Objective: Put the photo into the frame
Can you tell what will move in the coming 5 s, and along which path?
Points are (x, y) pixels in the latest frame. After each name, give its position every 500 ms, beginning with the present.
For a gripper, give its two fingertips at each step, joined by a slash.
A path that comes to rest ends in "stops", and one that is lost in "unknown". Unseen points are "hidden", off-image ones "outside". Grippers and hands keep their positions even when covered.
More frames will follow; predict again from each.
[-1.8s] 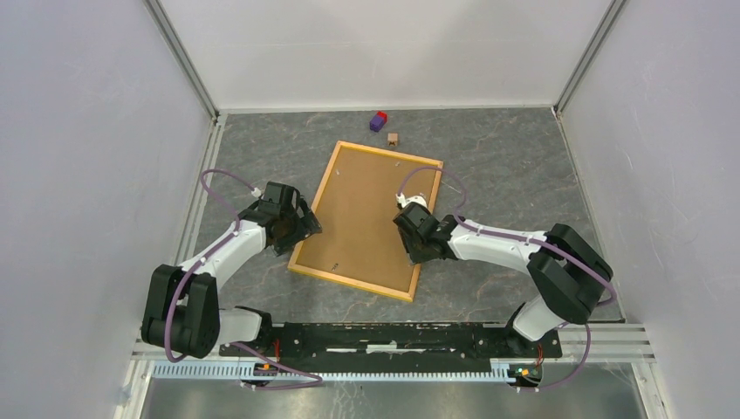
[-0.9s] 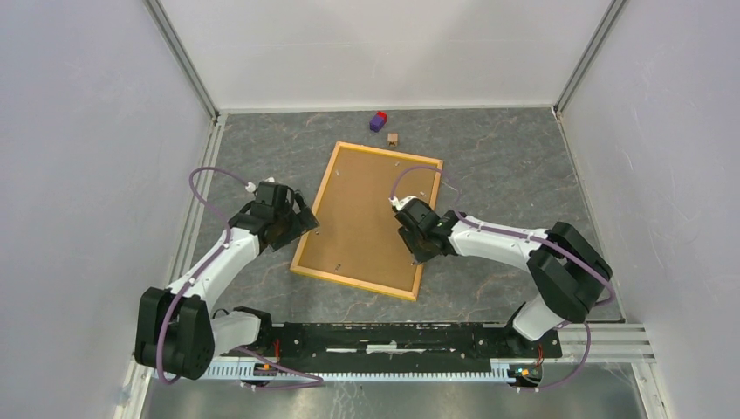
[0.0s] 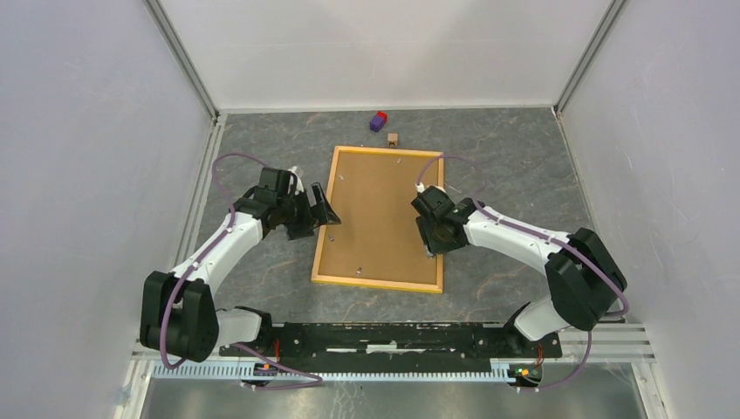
robot's right gripper: (433, 252)/(449, 247) (431, 246)/(447, 249) (434, 253)/(448, 256) (437, 253)/(444, 255) (428, 241)/(454, 244) (421, 214)/(451, 212) (426, 190)/(449, 191) (432, 185)/(450, 185) (431, 185)/(448, 185) (436, 184)/(445, 185) (438, 185)/(444, 185)

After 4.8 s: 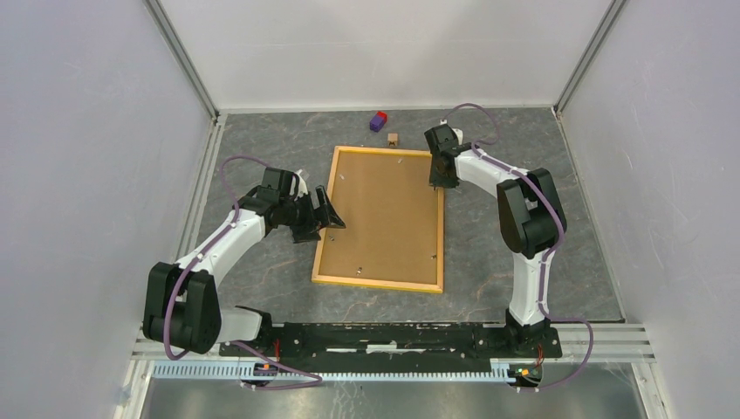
robot's left gripper: (321, 237)/(343, 226) (320, 237)/(343, 226) (310, 236)/(335, 225) (316, 220)/(337, 211) (323, 225)/(334, 221) (332, 229)/(336, 228) (338, 238)/(342, 237) stops
robot's right gripper: (437, 185)/(445, 185) (438, 184)/(448, 185) (431, 138)/(461, 142) (423, 150)/(451, 151) (420, 155)/(447, 152) (409, 154)/(436, 148) (403, 163)/(431, 156) (401, 162)/(427, 153) (405, 162)/(428, 154) (410, 159)/(432, 151) (408, 156)/(430, 148)

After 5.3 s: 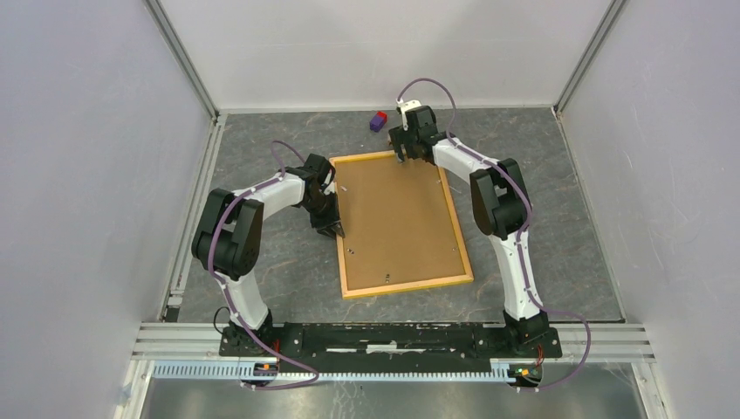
robot's left gripper: (339, 238)/(343, 236) (339, 238)/(343, 237) (339, 238)/(343, 237) (336, 237)/(346, 234) (326, 213)/(339, 208) (335, 214)/(339, 212) (337, 213)/(339, 212) (339, 214)/(343, 211) (348, 225)/(359, 217) (359, 255)/(370, 245) (388, 294)/(401, 287)
robot's right gripper: (402, 154)/(425, 145) (397, 152)/(422, 143) (400, 160)/(426, 150) (361, 181)/(377, 176) (351, 184)/(358, 182) (351, 183)/(354, 182) (345, 187)/(348, 186) (368, 186)/(387, 178) (448, 212)/(475, 205) (452, 210)/(469, 206) (426, 195)/(444, 189)

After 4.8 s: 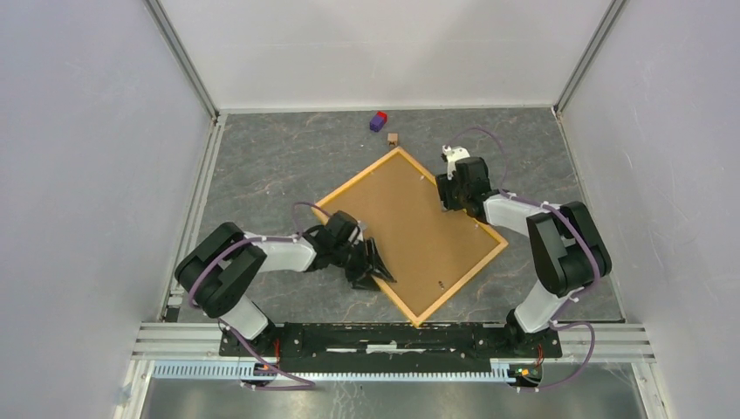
wooden picture frame with brown backing: (408, 227) (396, 224) (391, 222) (391, 222) (389, 226) (388, 228) stops
robot's left gripper: (380, 287)/(392, 279) (400, 279)/(415, 271) (316, 196)/(343, 187) (301, 210)/(328, 198) (303, 230)/(329, 218) (304, 247)/(328, 234) (303, 247)/(327, 232) (304, 247)/(327, 231) (304, 247)/(326, 230) (305, 263)/(325, 245) (305, 267)/(332, 249)
robot's right gripper: (441, 201)/(457, 196) (379, 188)/(399, 177) (453, 228)/(482, 223) (451, 245)/(478, 242) (441, 231)/(466, 226) (446, 241)/(471, 236) (451, 249)/(470, 244) (460, 245)/(467, 244) (464, 244)/(465, 244) (459, 225)/(460, 225) (437, 203)/(468, 191)

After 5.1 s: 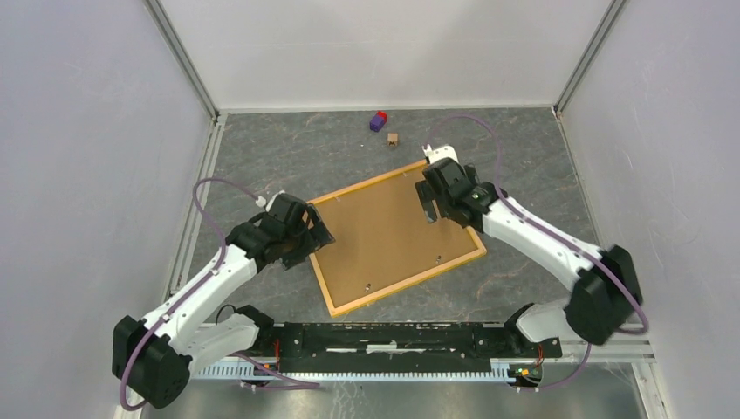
wooden picture frame with brown backing: (386, 231) (386, 231) (386, 231) (388, 242) (389, 257) (390, 263) (391, 263) (392, 257) (392, 245) stops
robot's left gripper: (305, 257)/(331, 239) (325, 220)/(354, 210) (330, 217)/(359, 211) (330, 206)/(360, 203) (311, 219)/(340, 214) (317, 238)/(340, 231) (327, 244)/(336, 241) (328, 236)/(334, 233) (328, 228)/(333, 225) stops
robot's right gripper: (438, 208)/(470, 197) (445, 258)/(471, 266) (443, 261)/(454, 268) (462, 246)/(462, 246) (452, 220)/(452, 220) (439, 216)/(458, 209) (433, 227)/(449, 219) (432, 210)/(451, 201) (439, 209)/(458, 201) (432, 199)/(447, 194) (439, 195)/(443, 194)

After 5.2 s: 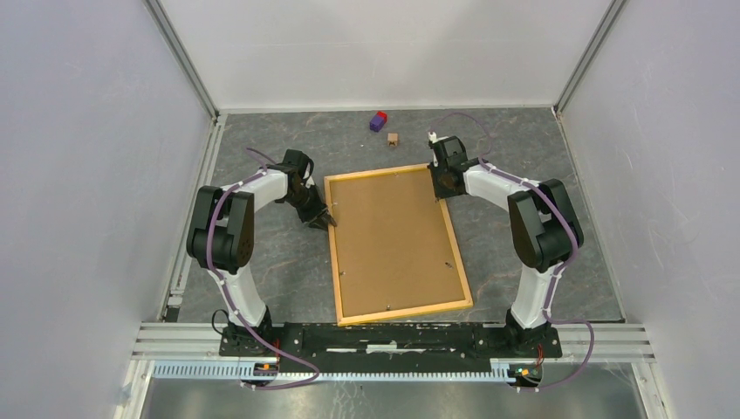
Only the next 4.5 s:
robot's left gripper: (328, 228)/(333, 225) (326, 228)/(335, 222) (325, 249)/(340, 239) (318, 219)/(337, 205) (324, 241)/(343, 230) (326, 246)/(344, 235) (326, 246)/(344, 235) (326, 246)/(344, 235) (328, 245)/(346, 234) (306, 213)/(329, 201)
robot's right gripper: (439, 195)/(443, 194) (425, 196)/(441, 192) (396, 174)/(415, 171) (439, 197)/(466, 187) (454, 237)/(475, 227) (451, 238)/(466, 230) (456, 231)/(460, 229) (453, 232)/(463, 228) (457, 232)/(466, 228) (420, 229)/(440, 221)

